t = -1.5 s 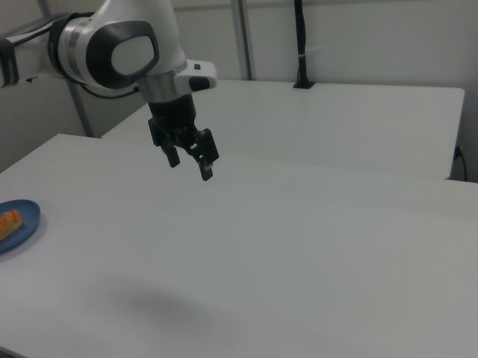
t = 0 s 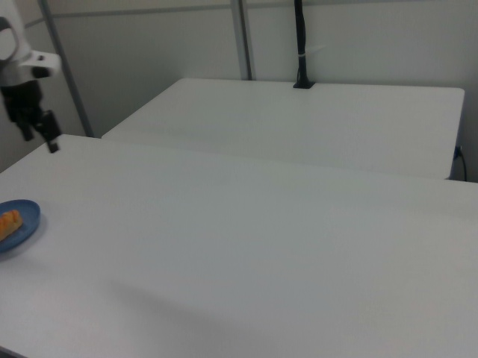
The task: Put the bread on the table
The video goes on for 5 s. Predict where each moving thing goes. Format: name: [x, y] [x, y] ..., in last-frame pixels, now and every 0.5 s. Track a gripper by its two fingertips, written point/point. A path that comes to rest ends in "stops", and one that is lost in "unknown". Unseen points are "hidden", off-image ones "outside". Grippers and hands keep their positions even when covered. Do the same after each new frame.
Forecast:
golden bread roll: [2, 227] [2, 227] [2, 227] [3, 226] [2, 211] [1, 174] [59, 150] [108, 182] [153, 229] [190, 267] [191, 273]
gripper: [56, 151]/[33, 140] [4, 181]/outside [2, 219]/outside [7, 226]/outside [4, 216]/[2, 215] [0, 173]/outside [61, 146]/[59, 146] [146, 162]/[143, 161] [185, 229]/[182, 227] [197, 271]/[189, 269] [211, 277]/[181, 271]

